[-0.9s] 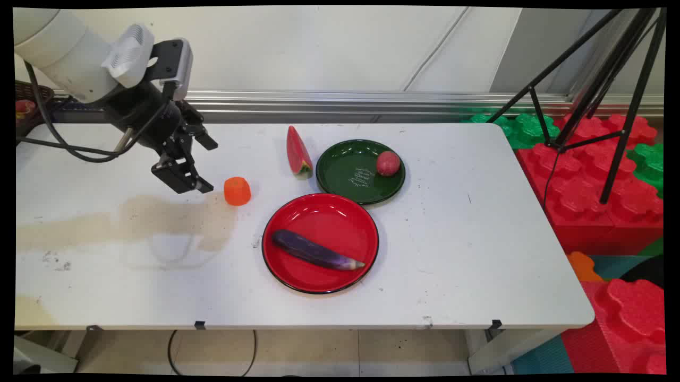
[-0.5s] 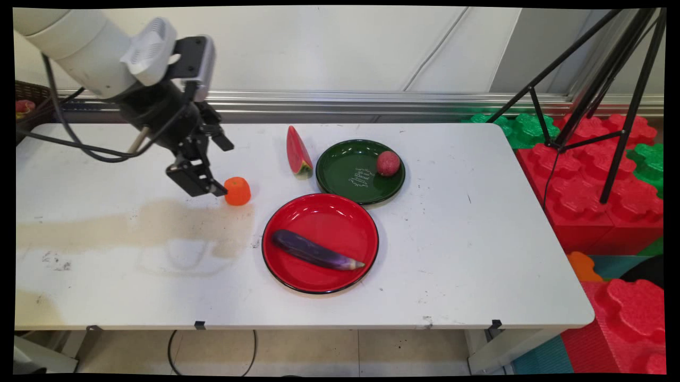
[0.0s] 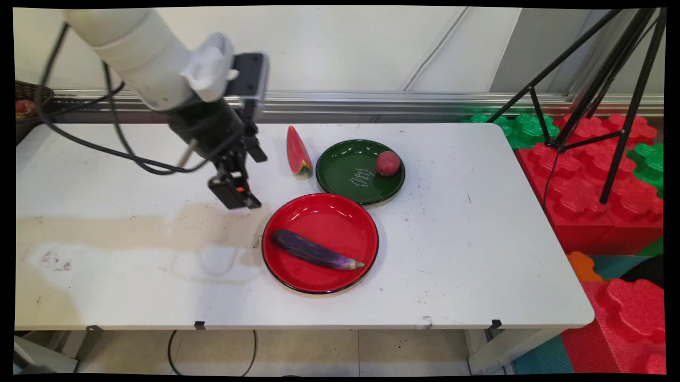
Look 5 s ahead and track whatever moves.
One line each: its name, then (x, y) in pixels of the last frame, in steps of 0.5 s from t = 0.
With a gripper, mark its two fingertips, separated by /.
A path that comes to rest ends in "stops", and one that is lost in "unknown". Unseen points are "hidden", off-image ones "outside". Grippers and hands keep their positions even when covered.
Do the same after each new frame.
purple eggplant: (314, 251) (314, 251) (314, 251) (314, 251) (314, 251) (314, 251) (310, 247) (302, 236) (288, 213) (257, 192) (215, 193)
black robot gripper: (258, 206)/(265, 159) (275, 228)/(282, 182) (281, 248)/(289, 201) (288, 264)/(296, 217) (300, 271)/(305, 227) (303, 270)/(308, 239) (300, 260)/(304, 241) (291, 249)/(294, 230) (279, 226)/(283, 208) (254, 207)/(257, 189) (222, 202)/(217, 186)

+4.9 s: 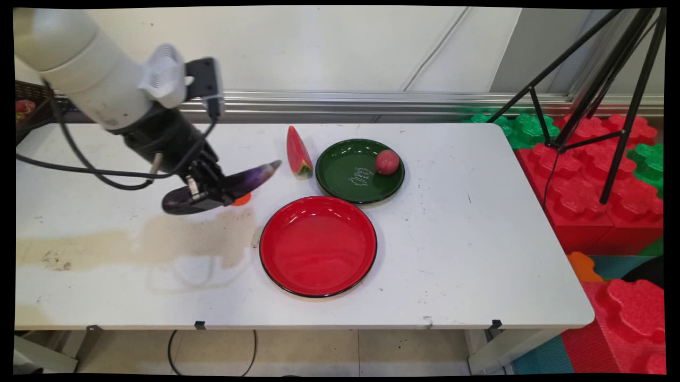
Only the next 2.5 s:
purple eggplant: (218, 192) (196, 198) (194, 210) (199, 219) (208, 225) (223, 233)
black robot gripper: (224, 202)/(220, 185) (205, 208)/(197, 192) (206, 217)/(196, 203) (213, 226)/(202, 212) (222, 231)/(211, 218) (231, 241)/(220, 227)

